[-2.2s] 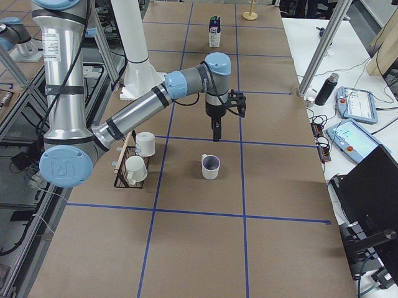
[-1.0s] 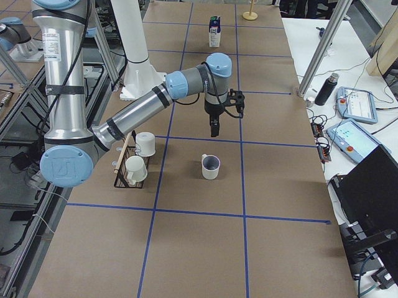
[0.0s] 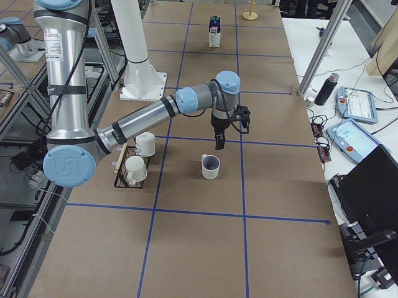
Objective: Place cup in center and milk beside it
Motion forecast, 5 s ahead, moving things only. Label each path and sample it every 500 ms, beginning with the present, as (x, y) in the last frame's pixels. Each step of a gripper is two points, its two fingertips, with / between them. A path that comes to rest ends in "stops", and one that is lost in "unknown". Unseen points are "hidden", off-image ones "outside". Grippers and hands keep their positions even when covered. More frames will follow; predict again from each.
white cup with dark interior: (210, 167) (210, 167) (210, 167) (210, 167) (210, 165) (211, 163) (217, 142) (227, 104) (234, 79) (235, 84) (236, 85)
robot's right gripper: (217, 133)/(219, 150) (219, 147)/(221, 163) (213, 153)/(216, 170) (208, 160)/(211, 176) (208, 162)/(211, 177) (210, 168)/(211, 172) (221, 145)/(222, 146) (229, 99)/(229, 100) (235, 79)/(235, 80) (235, 82)/(236, 83) (237, 74)/(239, 83)

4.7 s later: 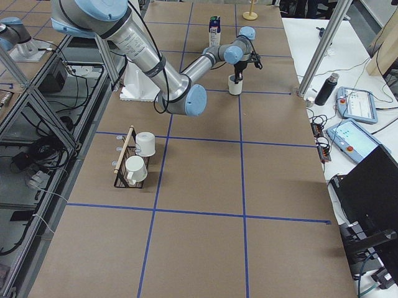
blue and white milk carton: (215, 32) (215, 32) (215, 32) (215, 32) (215, 32) (215, 32) (215, 32) (219, 34) (225, 36) (233, 43) (246, 66)
robot's left gripper: outside outside/(222, 1) (217, 6)/(218, 12) (214, 12)/(214, 18) (214, 14)/(213, 22) (216, 18)/(215, 25) (216, 20)/(215, 26) (216, 21)/(215, 25) (221, 18)/(221, 22) (237, 33)/(237, 38) (248, 55)/(248, 59)
robot's right gripper: (235, 81)/(236, 84) (239, 70)/(241, 81) (235, 81)/(236, 95) (231, 92)/(232, 105) (230, 95)/(231, 109) (230, 95)/(231, 108) (229, 95)/(230, 109) (228, 95)/(229, 109) (227, 101)/(228, 115) (222, 114)/(223, 128) (217, 122)/(218, 137)

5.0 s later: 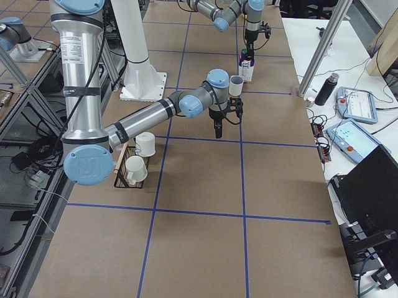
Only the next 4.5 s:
robot's left gripper: (247, 54)/(248, 58) (247, 59)/(247, 64) (248, 37)/(249, 43) (229, 9)/(229, 14) outside/(219, 5) outside/(220, 6) (219, 7)/(218, 14) (218, 9)/(217, 16) stops

